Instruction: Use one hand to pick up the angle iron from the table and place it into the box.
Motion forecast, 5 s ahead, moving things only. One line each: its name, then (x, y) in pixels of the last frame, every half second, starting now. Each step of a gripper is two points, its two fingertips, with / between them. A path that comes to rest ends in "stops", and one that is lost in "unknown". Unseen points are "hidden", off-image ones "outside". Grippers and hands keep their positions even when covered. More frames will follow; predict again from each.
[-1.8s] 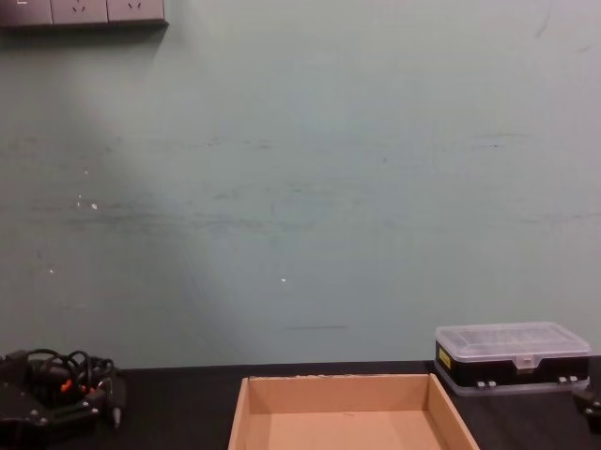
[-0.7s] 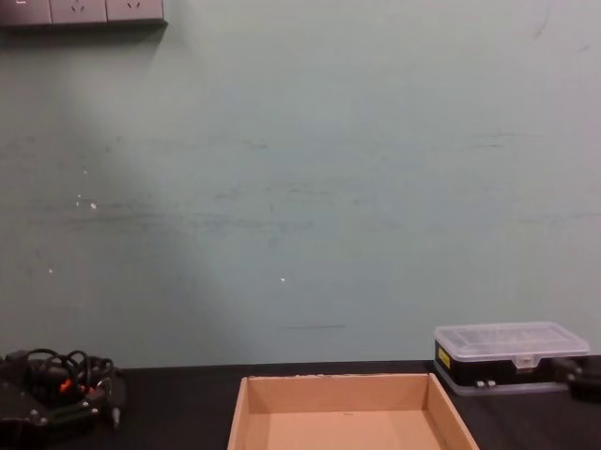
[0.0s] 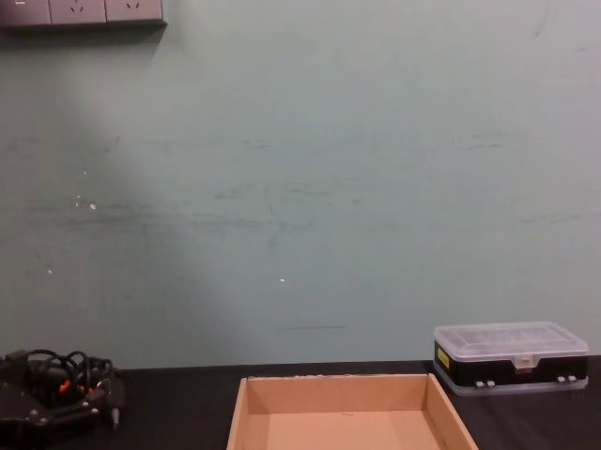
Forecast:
small metal angle bracket: hidden hidden hidden hidden hidden hidden hidden hidden (526, 364) (456, 299) (377, 304)
robot's right gripper: outside outside outside outside outside outside outside outside outside (449, 255)/(454, 248) (365, 303)/(370, 298)

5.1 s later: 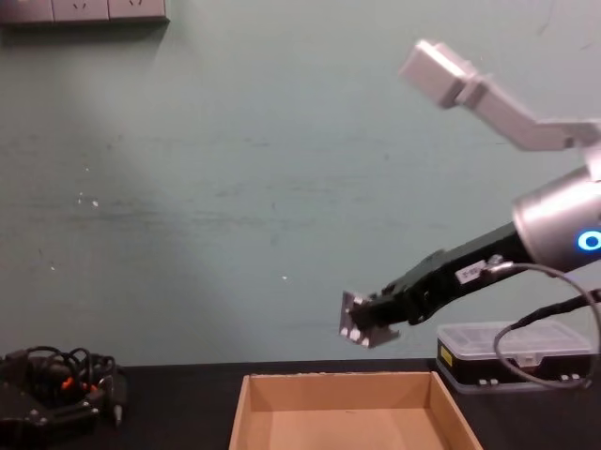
small metal angle bracket: (366, 321) (372, 406) (372, 432) (370, 447) stops
robot's right gripper: (358, 318)/(363, 313) (362, 405)/(367, 399) (366, 436)/(370, 429) (356, 444)/(372, 421) outside/(380, 410) (350, 408)/(382, 361) outside/(437, 394) outside outside outside outside

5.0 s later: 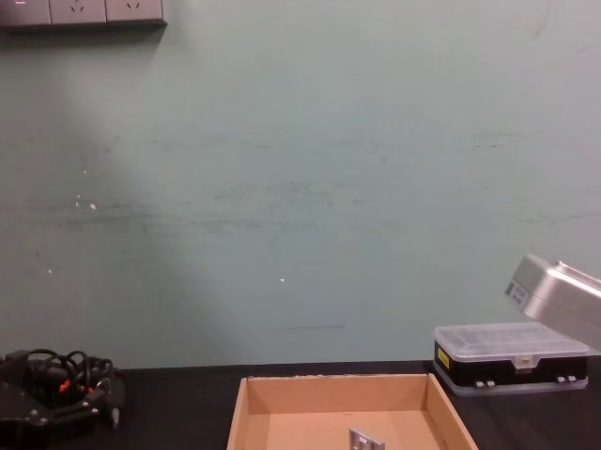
small metal angle bracket: hidden hidden hidden (424, 448) (396, 408) (382, 390) (392, 404) (401, 417) (405, 423) stops
robot's right gripper: outside outside outside outside (390, 356)/(394, 351) (378, 375)/(383, 371) (379, 382)/(384, 378) (368, 388)/(388, 373) (359, 395)/(397, 366) (354, 378)/(393, 343) (353, 437)/(381, 390)

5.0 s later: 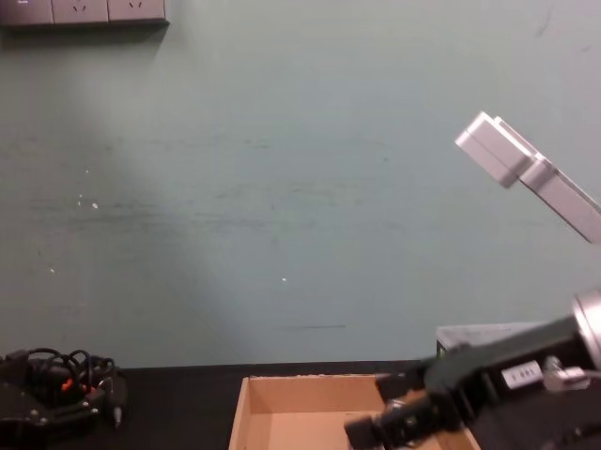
robot's right gripper: (353, 437)/(381, 390) outside outside outside outside outside outside outside outside outside/(301, 446) (317, 360)/(320, 357)

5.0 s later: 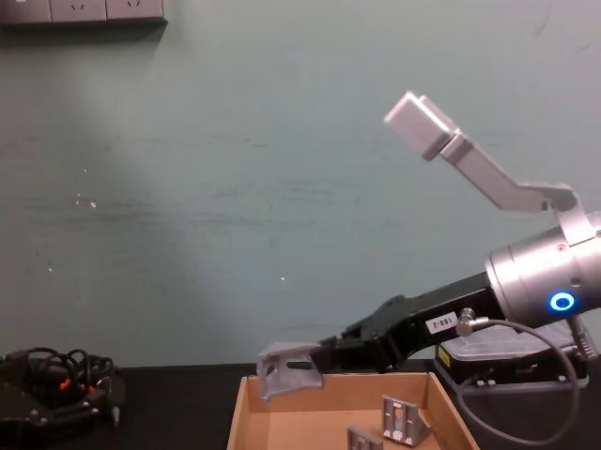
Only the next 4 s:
large slotted metal angle bracket: (288, 369) (320, 384) (345, 399) (331, 433) stops
robot's right gripper: (317, 360)/(320, 357) (351, 379)/(353, 375) (370, 391)/(373, 387) (365, 393)/(372, 384) (354, 404)/(377, 375) (331, 372)/(366, 332) (353, 363)/(388, 310) (364, 431)/(401, 356) (366, 432)/(403, 356)

